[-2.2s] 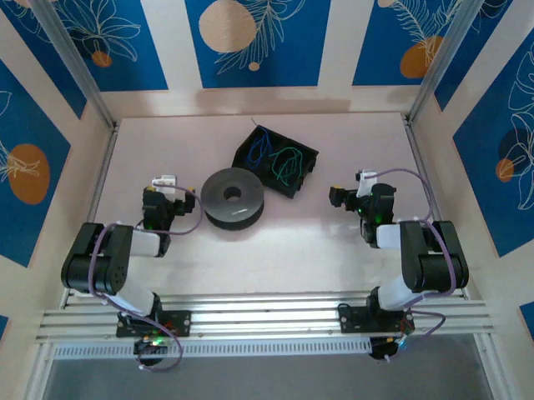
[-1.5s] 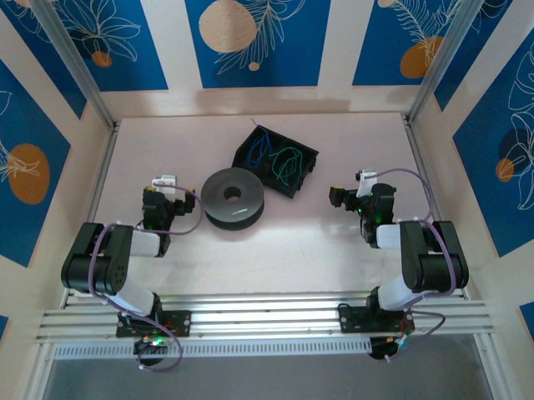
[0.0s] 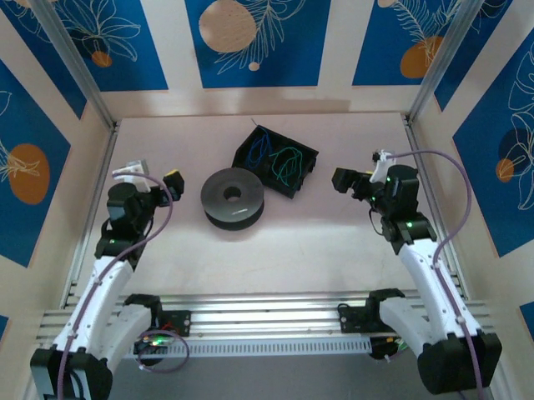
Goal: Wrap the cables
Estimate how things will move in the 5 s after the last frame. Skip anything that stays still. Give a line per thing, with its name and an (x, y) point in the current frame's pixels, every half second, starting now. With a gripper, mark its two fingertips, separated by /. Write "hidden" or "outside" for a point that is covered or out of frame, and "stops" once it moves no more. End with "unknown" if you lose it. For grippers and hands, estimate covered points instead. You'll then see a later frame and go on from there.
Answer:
gray cable spool: (233, 198) (233, 198) (235, 197) (234, 197) (224, 198) (219, 201) (233, 202) (243, 199) stops
green cable: (287, 166) (287, 166) (287, 166) (287, 166) (287, 166) (287, 166) (287, 166) (287, 166) (286, 162) (290, 147) (294, 141)
robot's left gripper: (145, 178)/(174, 172) (178, 207)/(197, 193) (209, 204)/(216, 192) (217, 187)/(217, 186) (205, 174)/(206, 173) (218, 195)/(219, 195) (245, 194)/(246, 194) (252, 190)/(261, 192) (248, 185)/(273, 190) (234, 172)/(266, 177) (221, 168)/(246, 167)
robot's right gripper: (338, 170)/(366, 174) (343, 182)/(363, 194) (313, 187)/(332, 196) (309, 188)/(330, 198) (305, 163)/(318, 169) (299, 150)/(306, 152) (300, 157)/(306, 160) (298, 156)/(301, 157) (298, 155)/(299, 155) (308, 129)/(308, 129) (318, 130)/(318, 130)

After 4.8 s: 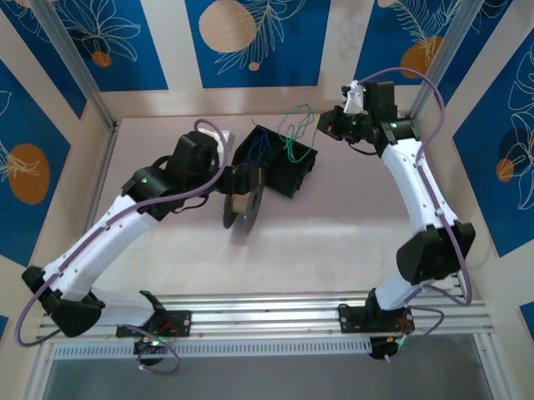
gray cable spool: (244, 199) (244, 200) (243, 202) (242, 203) (242, 205) (241, 206) (240, 207) (239, 209) (238, 212) (236, 219) (233, 226)
green cable: (295, 133) (293, 153) (288, 154) (287, 155) (286, 158) (283, 162) (281, 164) (281, 161) (280, 156) (283, 156) (295, 157)
robot's left gripper: (223, 169)/(254, 173) (233, 156)/(250, 150) (264, 154)/(270, 146) (271, 151)/(274, 143) (266, 137)/(270, 130) (270, 134)/(274, 130) (278, 145)/(283, 142) (275, 141)/(275, 141) (228, 126)/(228, 126) (228, 128)/(228, 128) (215, 142)/(235, 133)
robot's right gripper: (317, 124)/(317, 124) (313, 142)/(313, 142) (308, 142)/(308, 142) (307, 142)/(308, 143) (305, 149)/(305, 149) (301, 154)/(301, 154) (297, 154)/(297, 154) (303, 154)/(303, 154) (331, 157)/(331, 157) (331, 159)/(331, 159) (332, 151)/(332, 151)

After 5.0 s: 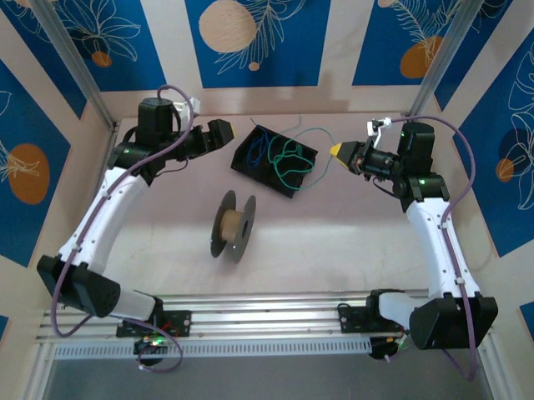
gray cable spool: (233, 226) (230, 233) (237, 227) (254, 207) (264, 208) stops
green cable: (295, 157) (296, 157) (295, 157) (294, 158) (292, 163) (290, 170) (288, 173) (286, 163) (288, 159) (291, 158) (294, 162)
robot's left gripper: (215, 142)/(235, 134) (192, 201)/(216, 201) (218, 220)/(219, 219) (226, 206)/(234, 201) (193, 185)/(220, 175) (252, 164)/(273, 169) (270, 169)/(270, 169) (271, 159)/(271, 159) (277, 159)/(277, 159) (278, 158)/(278, 158) (285, 159)/(285, 159)
robot's right gripper: (332, 151)/(332, 151) (329, 152)/(329, 152) (328, 152)/(328, 152) (329, 153)/(329, 153) (328, 154)/(328, 155) (317, 159)/(317, 159) (317, 162)/(317, 163) (317, 180)/(322, 178) (283, 182)/(292, 182) (297, 170)/(308, 170) (302, 164)/(306, 164)

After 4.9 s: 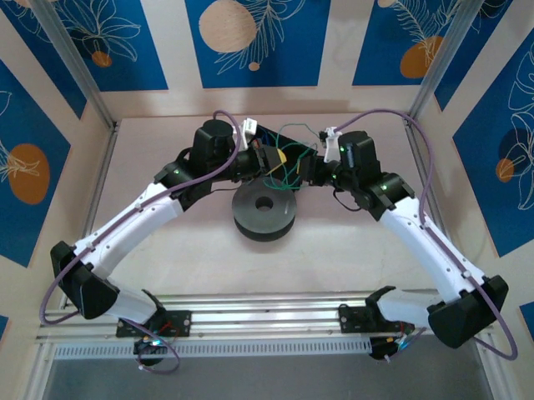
green cable: (290, 160) (307, 171) (353, 178) (345, 178) (345, 181) (331, 177) (317, 176) (304, 189) (300, 198) (288, 188) (272, 165)
robot's left gripper: (284, 159)/(284, 159) (262, 151)/(262, 150) (197, 116)/(197, 116) (254, 179)/(272, 167) (314, 201)/(330, 199) (278, 164)/(279, 164) (244, 148)/(244, 148) (277, 167)/(277, 167) (266, 170)/(266, 170) (252, 161)/(252, 161) (234, 137)/(235, 137)
robot's right gripper: (301, 164)/(306, 164) (325, 164)/(339, 168) (370, 173)/(384, 182) (362, 165)/(370, 171) (354, 161)/(361, 167) (355, 163)/(367, 172) (329, 175)/(342, 178) (296, 185)/(324, 184) (293, 217)/(324, 209) (293, 225)/(322, 209) (293, 244)/(319, 222)

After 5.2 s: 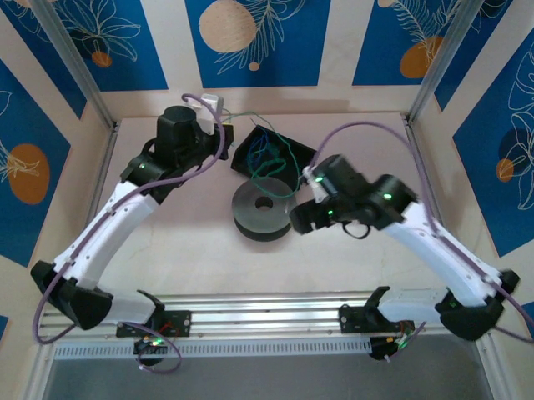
green cable: (265, 156) (277, 166) (282, 168) (287, 168) stops
robot's left gripper: (231, 127)/(232, 127) (228, 134)/(229, 134) (237, 138)/(238, 138) (240, 140)/(241, 140) (241, 139)/(241, 139) (240, 139)/(241, 139) (238, 142)/(239, 142) stops
robot's right gripper: (297, 220)/(322, 208) (296, 169)/(301, 171) (284, 148)/(291, 152) (276, 154)/(287, 159) (267, 162)/(280, 165) (265, 168)/(280, 170) (270, 174)/(284, 173) (274, 172)/(284, 172) (277, 167)/(278, 167) (277, 168)/(286, 168) (281, 167)/(292, 167)

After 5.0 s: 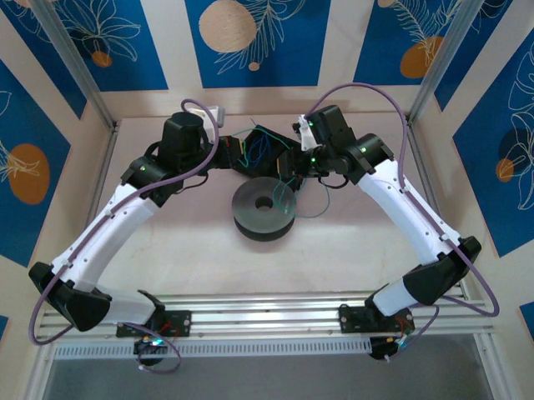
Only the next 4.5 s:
green cable: (287, 173) (288, 173) (286, 173) (267, 170) (271, 150) (285, 158) (308, 185) (308, 213) (320, 211) (313, 202)
robot's left gripper: (240, 145)/(241, 145) (241, 146)/(241, 146) (241, 146)/(241, 146) (213, 133)/(214, 133) (166, 131)/(166, 130) (128, 142)/(128, 142) (247, 136)/(248, 135) (301, 146)/(301, 146) (304, 131)/(305, 131) (306, 125)/(307, 126)
robot's right gripper: (281, 167)/(292, 167) (282, 168)/(290, 167) (285, 168)/(287, 168) (273, 168)/(274, 168) (343, 160)/(343, 160) (410, 170)/(410, 170) (407, 171)/(417, 184) (382, 137)/(400, 154) (328, 136)/(341, 131) (313, 126)/(314, 124)

